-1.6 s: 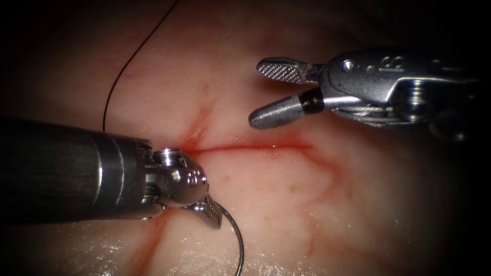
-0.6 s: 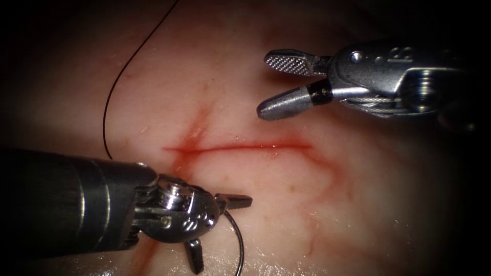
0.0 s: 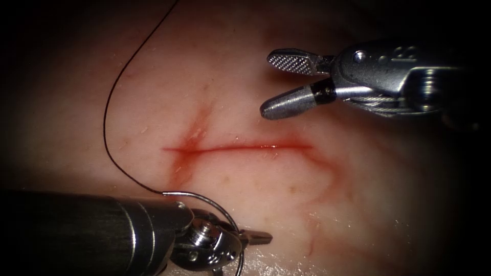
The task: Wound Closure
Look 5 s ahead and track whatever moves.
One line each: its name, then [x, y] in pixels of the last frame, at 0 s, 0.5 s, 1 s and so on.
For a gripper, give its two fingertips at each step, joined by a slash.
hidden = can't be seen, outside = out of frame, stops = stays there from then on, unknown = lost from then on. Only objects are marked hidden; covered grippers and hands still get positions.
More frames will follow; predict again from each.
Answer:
curved suture needle: [217, 220] [218, 216] [219, 211] [220, 183] [220, 119] [220, 64] [223, 47] [235, 58] [239, 60] [246, 60] [260, 60]
black suture thread: [128, 102] [118, 96] [108, 90] [89, 81] [78, 71] [106, 61] [132, 51] [143, 54] [147, 54] [151, 53] [151, 55]
left gripper: [271, 238]/[221, 275] [265, 238]/[229, 266] [258, 238]/[237, 257] [259, 207]/[249, 221] [262, 125]/[258, 142] [258, 45]/[260, 55] [269, 4]/[272, 9] [287, 11]/[288, 22] [291, 13]/[292, 25] [294, 16]/[295, 28] [274, 7]/[265, 41]
right gripper: [268, 58]/[261, 112] [267, 59]/[261, 113] [267, 59]/[260, 114] [272, 65]/[266, 120] [286, 74]/[283, 129] [292, 80]/[286, 132] [265, 78]/[254, 123] [230, 60]/[215, 101] [230, 61]/[216, 96] [225, 72]/[221, 85] [243, 73]/[240, 86]

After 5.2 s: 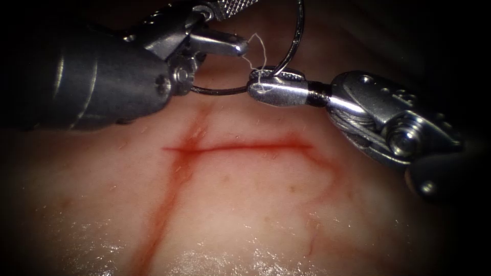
curved suture needle: [266, 60] [279, 77] [305, 97] [288, 122] [270, 147] [265, 153] [260, 158] [238, 157] [234, 136] [208, 105] [215, 99]
black suture thread: [150, 57] [157, 77] [175, 115] [176, 121] [176, 126] [178, 130] [180, 133] [170, 134] [189, 126] [194, 94] [200, 92]
left gripper: [262, 0]/[246, 48] [206, 28]/[185, 140] [172, 25]/[160, 133] [225, 36]/[199, 133] [278, 48]/[238, 134] [286, 64]/[260, 118] [294, 80]/[282, 103] [275, 84]/[266, 100] [254, 78]/[251, 95] [262, 97]/[260, 113] [268, 106]/[266, 119]
right gripper: [252, 75]/[249, 89] [278, 88]/[275, 100] [311, 127]/[309, 134] [293, 146]/[291, 147] [275, 164]/[273, 159] [272, 168]/[269, 163] [268, 172]/[265, 167] [292, 155]/[269, 142] [348, 93]/[355, 107] [356, 54]/[355, 109] [333, 48]/[326, 104]

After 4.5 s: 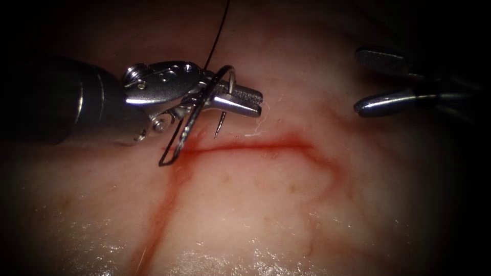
curved suture needle: [208, 105] [215, 99] [223, 92] [230, 86] [237, 94] [242, 99] [245, 97] [247, 95] [281, 97] [321, 99] [346, 95]
black suture thread: [194, 94] [200, 92] [206, 90] [213, 88] [216, 91] [219, 93] [221, 93] [222, 92] [246, 89] [276, 86] [292, 83]
left gripper: [262, 97]/[260, 113] [268, 106]/[266, 119] [274, 114]/[272, 124] [280, 123]/[278, 130] [286, 130]/[285, 138] [292, 136]/[290, 144] [295, 136]/[293, 143] [297, 135]/[296, 143] [256, 90]/[260, 104] [204, 34]/[214, 56] [171, 26]/[181, 66]
right gripper: [356, 54]/[355, 109] [333, 48]/[326, 104] [310, 41]/[296, 100] [287, 34]/[266, 95] [262, 29]/[240, 88] [242, 28]/[221, 82] [241, 42]/[227, 79] [240, 56]/[233, 75] [274, 59]/[269, 74] [316, 61]/[312, 74] [342, 62]/[339, 73]

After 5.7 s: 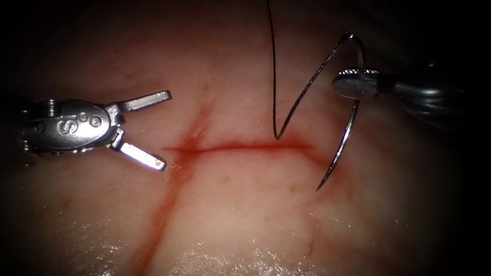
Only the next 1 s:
curved suture needle: [342, 96] [334, 119] [333, 123]
black suture thread: [281, 81] [273, 87] [272, 88]
left gripper: [170, 95]/[164, 166] [193, 107]/[193, 193] [194, 97]/[198, 179]
right gripper: [336, 76]/[333, 84] [327, 100]/[323, 110] [326, 104]/[322, 114]

